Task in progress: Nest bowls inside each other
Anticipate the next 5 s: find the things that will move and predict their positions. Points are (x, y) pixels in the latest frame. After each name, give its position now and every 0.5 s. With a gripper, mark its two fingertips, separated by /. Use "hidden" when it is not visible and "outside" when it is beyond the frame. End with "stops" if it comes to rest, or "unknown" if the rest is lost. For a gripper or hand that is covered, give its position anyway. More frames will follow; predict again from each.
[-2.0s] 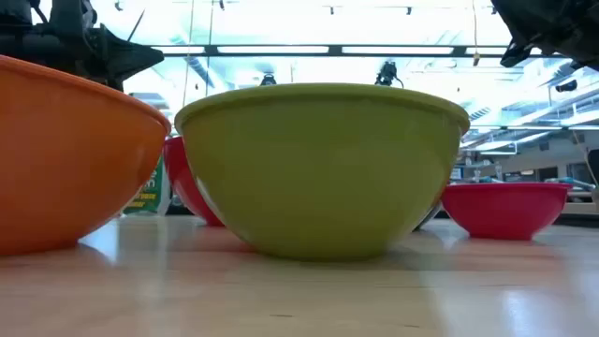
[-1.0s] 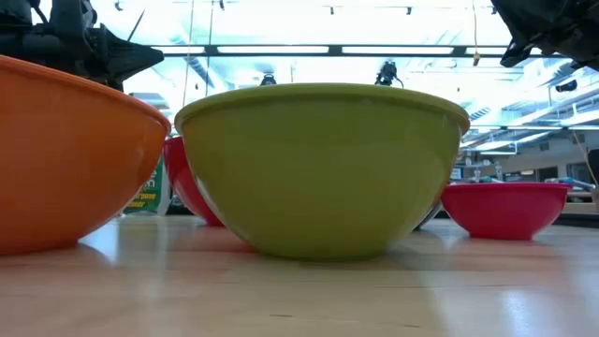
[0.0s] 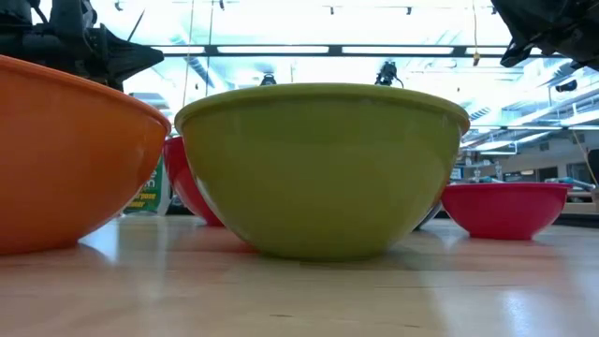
robot's left gripper: (163, 56)/(163, 55) (163, 56)/(163, 55) (163, 56)/(163, 55) (163, 56)/(163, 55) (163, 56)/(163, 54) (154, 21)/(153, 18) (151, 13)/(150, 9) (154, 19)/(153, 16) (189, 50)/(190, 47) (167, 26)/(167, 7) (159, 8)/outside
robot's right gripper: outside outside outside outside outside (479, 29)/(477, 34) (476, 50)/(475, 55) (469, 47)/(467, 52) (437, 59)/(438, 64) (366, 29)/(368, 38) outside/(245, 23)

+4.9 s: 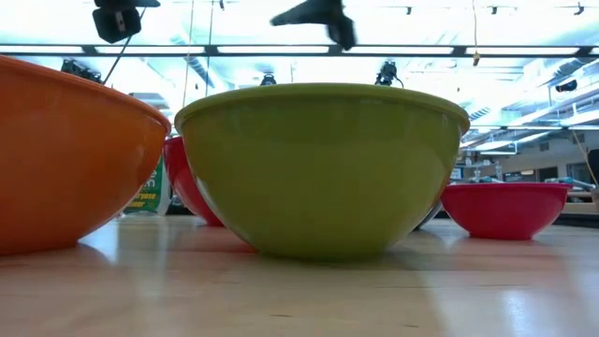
orange bowl: (19, 153) (19, 152) (16, 152) (7, 153) (3, 156) (2, 156) (2, 156) (3, 155) (10, 135) (34, 72) (119, 36)
green bowl: (322, 170) (322, 170) (322, 170) (322, 170) (322, 170) (322, 170) (322, 170) (311, 166) (305, 169) (306, 179) (302, 180)
robot's left gripper: (158, 7)/outside (167, 5)/outside outside outside outside outside outside outside outside outside outside
robot's right gripper: outside/(267, 21) (160, 20)/(189, 63) (132, 116)/(166, 142) (144, 116)/(172, 138) (120, 95)/(149, 121) (130, 116)/(157, 137) (116, 88)/(145, 113) (120, 105)/(148, 127) (107, 147)/(132, 165) (105, 144)/(106, 144) (203, 70)/(204, 70)

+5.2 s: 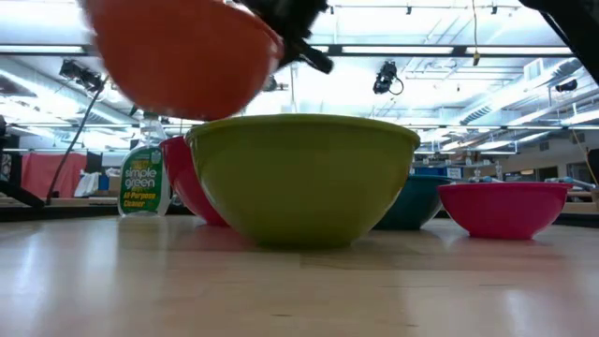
orange bowl: (182, 49) (263, 150) hidden hidden hidden hidden hidden hidden hidden hidden hidden
green bowl: (302, 180) (302, 180) (315, 175) (315, 175) (315, 175) (315, 175) (316, 175) (317, 174) (318, 146) (328, 55) (279, 116)
robot's left gripper: outside outside (219, 4)/outside (218, 4)/outside (217, 2)/outside outside outside outside outside outside (224, 0)/outside
robot's right gripper: (253, 81)/(254, 81) (299, 135)/(300, 135) (293, 165)/(294, 165) (289, 154)/(300, 158) (305, 103)/(317, 110) (358, 115)/(377, 126) (377, 170)/(398, 176) (378, 194)/(389, 197) (388, 180)/(389, 180) (353, 82)/(353, 82) (305, 137)/(306, 138)

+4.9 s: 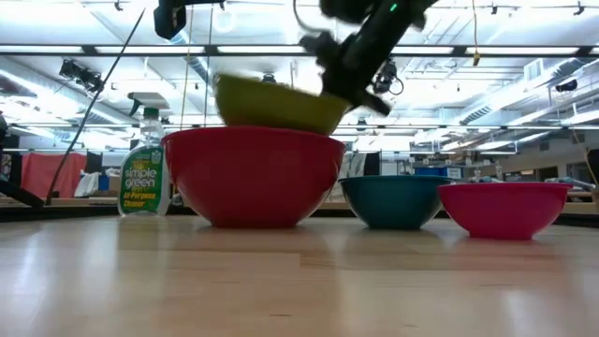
teal bowl: (395, 201) (395, 201) (395, 201) (395, 201) (395, 201) (396, 202) (397, 201) (406, 182) (358, 127) (297, 116) (245, 145)
robot's right gripper: (314, 125)/(314, 125) (289, 165)/(293, 166) (306, 142)/(316, 145) (384, 157)/(392, 159) (396, 177)/(406, 182) (407, 200)/(413, 202) (415, 205)/(416, 205) (422, 182)/(422, 182) (378, 126)/(379, 126) (317, 121)/(317, 121) (279, 156)/(279, 156)

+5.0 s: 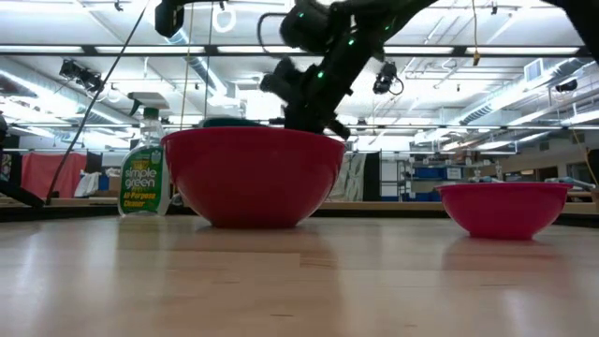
small pink bowl: (504, 211) (504, 211) (504, 211) (504, 211) (501, 210) (490, 206) (479, 202) (441, 163) (368, 110) (298, 116) hidden
robot's left gripper: outside outside outside outside outside outside outside outside outside (227, 7)/outside (196, 66)/(197, 50)
robot's right gripper: (279, 156)/(279, 156) (272, 165)/(281, 168) (318, 123)/(328, 126) (391, 143)/(398, 148) (464, 176)/(463, 182) (491, 198)/(487, 202) (483, 211)/(483, 211) (435, 173)/(435, 173) (351, 111)/(351, 112) (305, 105)/(305, 105) (277, 158)/(278, 159)

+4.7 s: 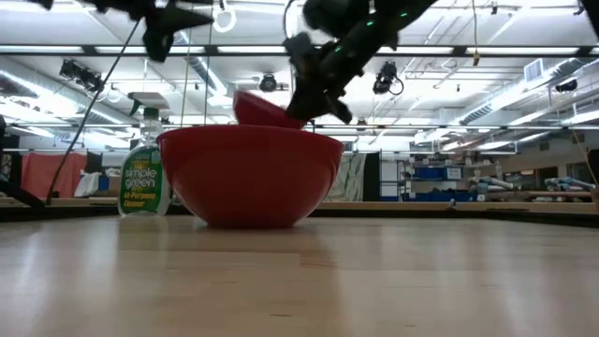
robot's left gripper: (214, 19)/(214, 2) (190, 76)/(192, 62) (190, 74)/(193, 59) (190, 72)/(193, 55) (199, 58)/(201, 42) (177, 41)/(178, 28) (163, 54)/(164, 41) (160, 80)/(161, 67) (166, 109)/(167, 96) stops
robot's right gripper: (283, 124)/(284, 124) (274, 168)/(276, 169) (274, 169)/(280, 172) (286, 147)/(301, 157) (320, 108)/(333, 117) (365, 80)/(371, 92) (416, 99)/(419, 110) (446, 104)/(447, 116) (452, 123)/(453, 135) (453, 128)/(452, 135) (453, 129)/(451, 133)

